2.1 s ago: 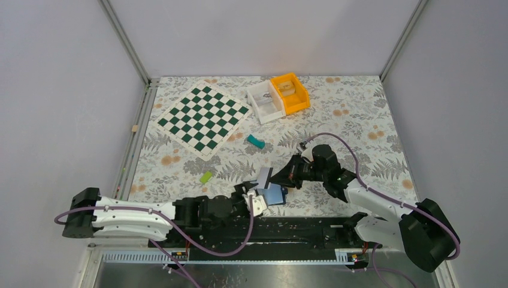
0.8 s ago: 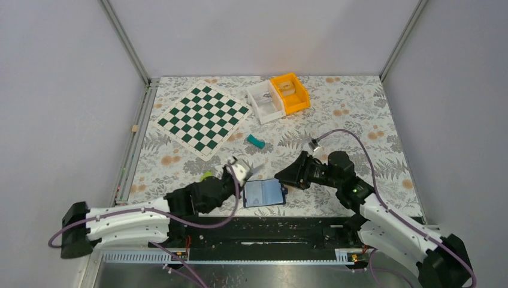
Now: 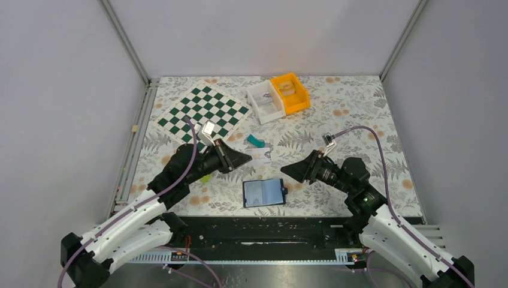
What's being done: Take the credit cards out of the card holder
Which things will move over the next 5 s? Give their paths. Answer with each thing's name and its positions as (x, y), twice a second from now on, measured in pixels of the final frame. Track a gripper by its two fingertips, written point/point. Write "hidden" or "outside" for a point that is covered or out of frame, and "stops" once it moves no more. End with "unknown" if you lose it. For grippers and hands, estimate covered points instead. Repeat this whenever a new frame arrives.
silver credit card with stripe: (259, 156) (251, 128) (255, 101) (260, 96) stops
robot's left gripper: (251, 157)/(251, 157) (244, 129)/(244, 128) (246, 101)/(246, 100) (252, 91)/(252, 91) (253, 93)/(253, 92) (254, 92)/(254, 92) stops
robot's right gripper: (281, 168)/(286, 167) (283, 174)/(289, 174) (284, 188)/(295, 187) (284, 188)/(296, 187) (283, 187)/(295, 186) (284, 187)/(296, 185) (284, 187)/(296, 186) (285, 186)/(298, 184) stops

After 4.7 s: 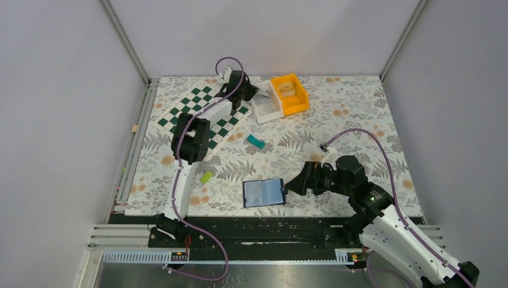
robot's left gripper: (257, 89)/(257, 89) (256, 88)/(257, 88) (256, 89)/(258, 87) (254, 89)/(258, 85) (254, 89)/(259, 85) (225, 124)/(237, 120) (192, 162)/(214, 159) (176, 158)/(200, 153) (177, 158)/(200, 154) (182, 159)/(205, 156) (216, 178)/(230, 176)
robot's right gripper: (286, 185)/(299, 183) (286, 185)/(300, 183) (285, 184)/(299, 182) (285, 184)/(299, 182) (286, 183)/(301, 183) (285, 181)/(298, 185) (253, 192)/(272, 191) (245, 193)/(265, 190) (248, 195)/(266, 191) (252, 194)/(262, 193) (257, 196)/(262, 195)

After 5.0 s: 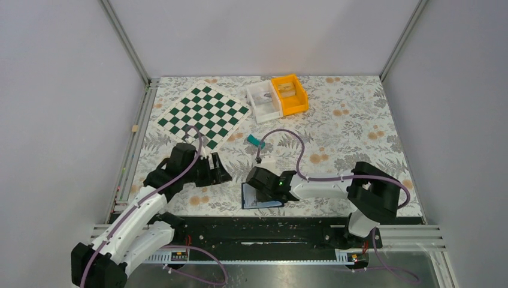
white credit card: (252, 196) (256, 197) (259, 197) (259, 198) (259, 198) (259, 198) (259, 198) (259, 198) (260, 198) (262, 198) (264, 198)
robot's left gripper: (217, 180)/(231, 177) (235, 187)/(243, 183) (250, 193)/(256, 191) (268, 187)/(272, 186) (283, 181)/(286, 180) (261, 166)/(266, 165) (249, 191)/(252, 191) stops
robot's right gripper: (258, 196)/(262, 195) (265, 196)/(270, 195) (271, 193)/(277, 193) (276, 188)/(282, 189) (275, 190)/(280, 190) (268, 196)/(273, 196) (263, 196)/(268, 196) (262, 196)/(267, 196) (263, 196)/(265, 196) (266, 196)/(266, 196) (272, 194)/(272, 194)

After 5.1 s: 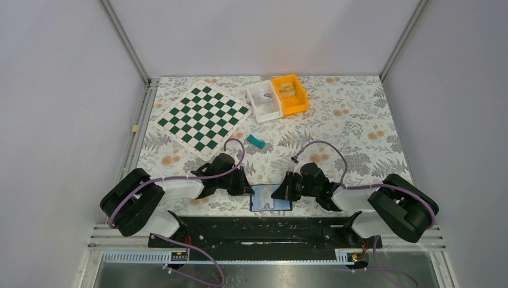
white credit card: (265, 198) (267, 198) (271, 197) (277, 197) (276, 196) (271, 198) (270, 200) (269, 201) (269, 202) (269, 188) (265, 143)
robot's left gripper: (253, 193)/(254, 193) (253, 193)/(254, 192) (253, 193)/(254, 192) (250, 192)/(254, 192) (255, 175)/(264, 176) (260, 182)/(265, 186) (262, 187)/(267, 191) (267, 188)/(269, 190) (269, 190)/(270, 190) (269, 190)/(269, 190) (258, 141)/(258, 141)
robot's right gripper: (272, 195)/(272, 195) (272, 195)/(272, 195) (277, 195)/(277, 195) (282, 193)/(282, 193) (282, 192)/(282, 192) (276, 193)/(276, 193) (276, 196)/(276, 196) (276, 197)/(276, 197) (276, 198)/(276, 198) (275, 198)/(277, 198) (277, 183)/(283, 182)

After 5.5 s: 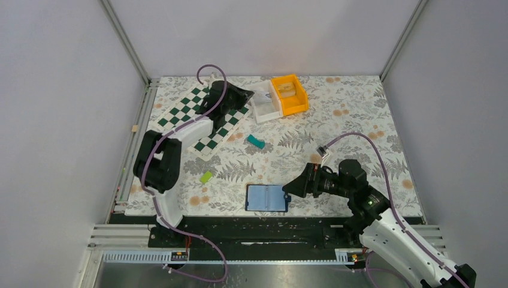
robot's left gripper: (252, 92)/(253, 92) (247, 84)/(247, 84) (251, 84)/(251, 84) (253, 86)/(253, 86) (253, 89)/(253, 89) (255, 89)/(256, 89) (257, 89)/(258, 87) (256, 84)/(260, 80) (253, 83)/(261, 77) (223, 100)/(243, 94) (193, 160)/(215, 156)
robot's right gripper: (283, 188)/(292, 186) (283, 191)/(295, 189) (283, 190)/(295, 187) (285, 191)/(298, 188) (286, 191)/(299, 188) (287, 191)/(301, 188) (287, 190)/(301, 186) (288, 190)/(302, 186) (288, 190)/(303, 187) (287, 184)/(300, 188) (268, 195)/(289, 197)

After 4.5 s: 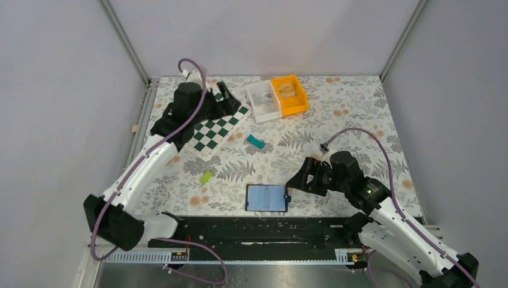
blue card holder: (267, 198) (267, 198) (266, 198) (266, 198) (266, 199) (266, 201) (266, 202) (270, 201) (272, 201) (282, 198) (288, 199)
robot's left gripper: (219, 108)/(239, 102) (193, 160)/(214, 157) (192, 160)/(214, 157) (194, 161)/(215, 157) (198, 162)/(219, 159) (220, 179)/(234, 174) (245, 188)/(249, 187) (259, 196)/(260, 196) (266, 194)/(267, 194) (278, 193)/(279, 193) (284, 190)/(285, 190)
robot's right gripper: (287, 184)/(300, 188) (265, 195)/(286, 196) (243, 197)/(265, 193) (249, 201)/(269, 197) (257, 200)/(264, 199) (262, 202)/(265, 201) (262, 202)/(266, 202) (264, 201)/(268, 200) (262, 200)/(271, 199) (270, 195)/(281, 194) (277, 196)/(289, 195)

